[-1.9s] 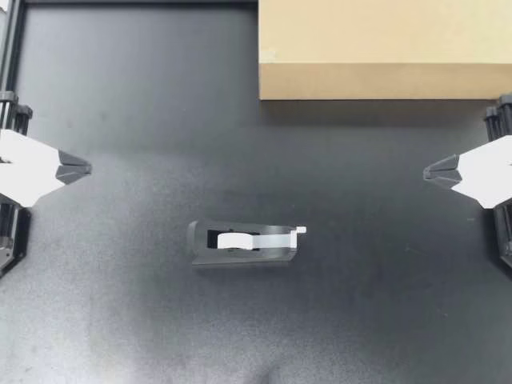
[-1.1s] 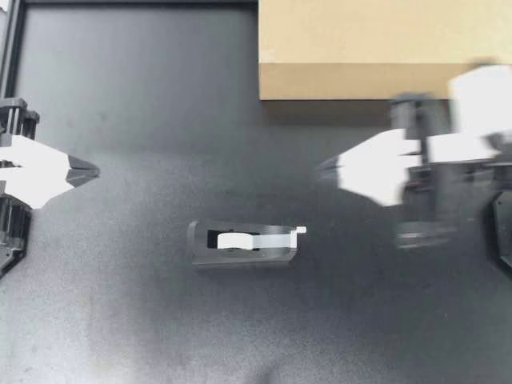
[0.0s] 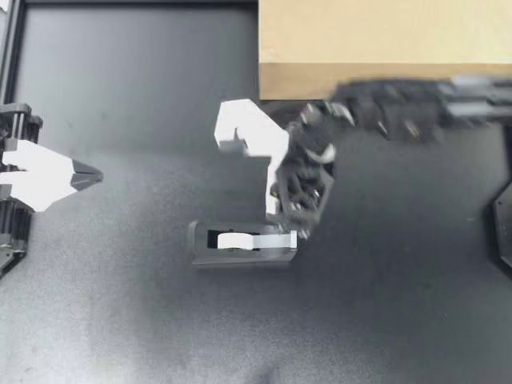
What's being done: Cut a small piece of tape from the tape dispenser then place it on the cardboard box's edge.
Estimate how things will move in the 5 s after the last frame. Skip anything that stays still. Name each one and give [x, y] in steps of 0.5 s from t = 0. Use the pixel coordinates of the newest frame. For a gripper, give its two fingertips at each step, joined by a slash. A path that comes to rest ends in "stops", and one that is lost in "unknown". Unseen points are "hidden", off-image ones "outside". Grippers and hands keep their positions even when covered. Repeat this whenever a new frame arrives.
small piece of translucent tape: [274, 241] [274, 241] [274, 241] [278, 241] [283, 241] [287, 242] [302, 241] [314, 241] [312, 231] [302, 202] [286, 183]
robot's left gripper: [91, 173]/[91, 173] [89, 171]/[89, 172] [89, 171]/[89, 172] [89, 172]/[89, 172] [90, 172]/[90, 172] [90, 172]/[90, 172] [90, 172]/[90, 172] [90, 172]/[90, 172] [102, 177]/[102, 177] [138, 171]/[137, 193] [183, 165]/[183, 201]
robot's right gripper: [280, 218]/[280, 217] [273, 229]/[276, 210] [275, 238]/[280, 221] [278, 247]/[281, 234] [280, 242]/[280, 241] [288, 244]/[288, 243] [310, 238]/[310, 237] [316, 239]/[317, 239] [320, 237]/[321, 237] [305, 200]/[305, 199] [284, 185]/[284, 184]

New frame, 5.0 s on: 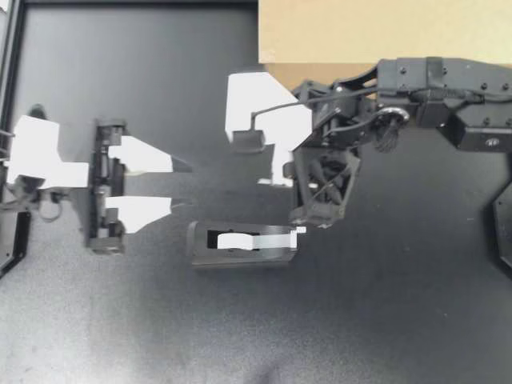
small piece of translucent tape: [286, 183] [258, 182] [250, 180] [251, 183] [252, 185] [250, 182] [249, 94] [264, 53] stops
robot's left gripper: [183, 165]/[183, 201] [211, 165]/[211, 200] [219, 165]/[219, 199] [219, 180]/[219, 180] [220, 178]/[220, 178] [221, 179]/[221, 179] [228, 100]/[228, 100] [246, 56]/[246, 56] [249, 55]/[249, 55] [244, 59]/[244, 59] [244, 59]/[244, 59]
robot's right gripper: [284, 185]/[284, 184] [255, 183]/[255, 181] [246, 181]/[246, 179] [247, 182]/[247, 181] [251, 189]/[250, 179] [256, 192]/[256, 161] [298, 132]/[304, 102] [311, 67]/[317, 54] [292, 61]/[295, 55] [276, 60]/[278, 55] [270, 57]/[273, 52]

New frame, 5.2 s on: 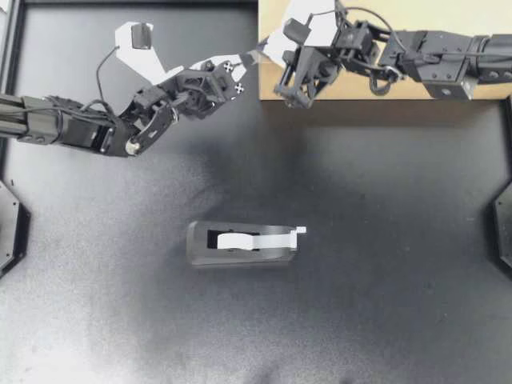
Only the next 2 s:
robot's left gripper: [244, 59]/[244, 59] [233, 65]/[251, 59] [221, 95]/[239, 103] [209, 137]/[217, 177] unknown
robot's right gripper: [267, 51]/[270, 45] [265, 45]/[268, 39] [267, 66]/[269, 59] [296, 163]/[296, 155] unknown

